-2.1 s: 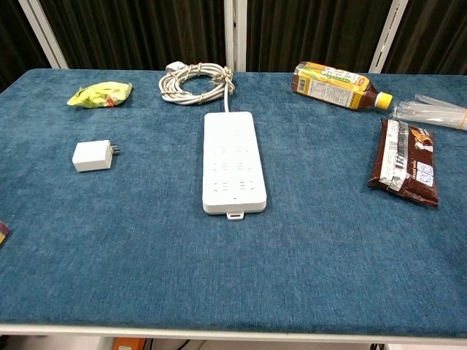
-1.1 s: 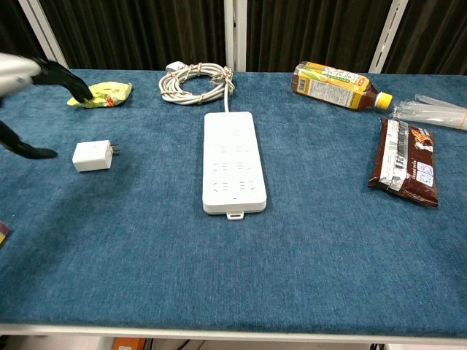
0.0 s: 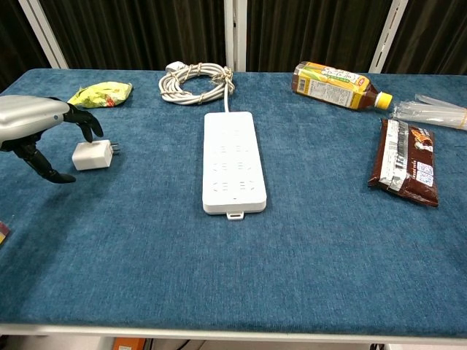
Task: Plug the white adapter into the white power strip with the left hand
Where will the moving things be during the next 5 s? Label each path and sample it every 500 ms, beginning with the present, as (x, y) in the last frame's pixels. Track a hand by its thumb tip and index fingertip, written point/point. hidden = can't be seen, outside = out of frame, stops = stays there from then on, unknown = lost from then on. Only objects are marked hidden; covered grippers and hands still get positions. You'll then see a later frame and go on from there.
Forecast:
white power adapter: (93, 155) (93, 147) (93, 141) (93, 141) (94, 136) (96, 123) (104, 130) (109, 136) (109, 133) (111, 141) (123, 141)
left robot hand: (74, 179)/(91, 141) (79, 175)/(93, 139) (81, 164)/(90, 128) (87, 155)/(90, 128) (89, 145)/(85, 124) (90, 131)/(85, 110) (93, 136)/(98, 114) (98, 141)/(104, 120) (98, 138)/(105, 119) (103, 146)/(111, 127) (120, 141)/(125, 126)

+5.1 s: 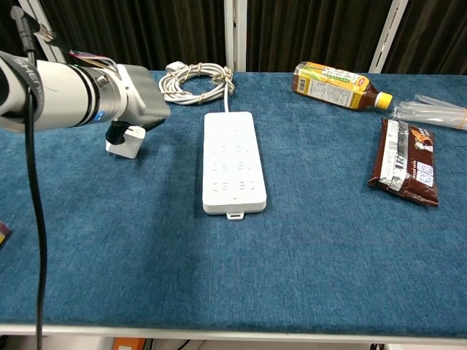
white power adapter: (125, 141) (123, 140) (123, 140) (123, 140) (123, 139) (127, 133) (163, 98) (221, 97) (230, 107) (233, 112) (230, 114)
left robot hand: (123, 141)/(127, 125) (119, 142)/(133, 118) (115, 143)/(124, 115) (123, 143)/(125, 119) (124, 144)/(123, 121) (126, 140)/(123, 117) (163, 104)/(156, 81) (222, 102)/(214, 80) (232, 112)/(223, 91) (234, 117)/(225, 96) (231, 119)/(221, 99)

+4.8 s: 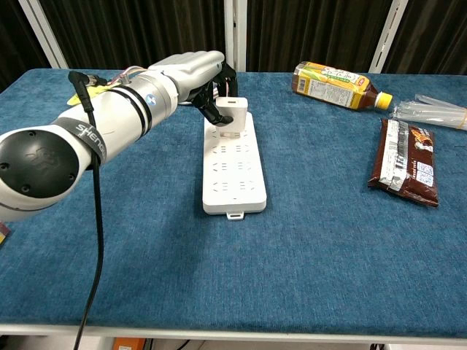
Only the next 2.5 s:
left robot hand: (232, 120)/(223, 99) (229, 118)/(219, 98) (225, 122)/(215, 103) (226, 129)/(217, 107) (221, 137)/(218, 107) (196, 90)/(209, 57)

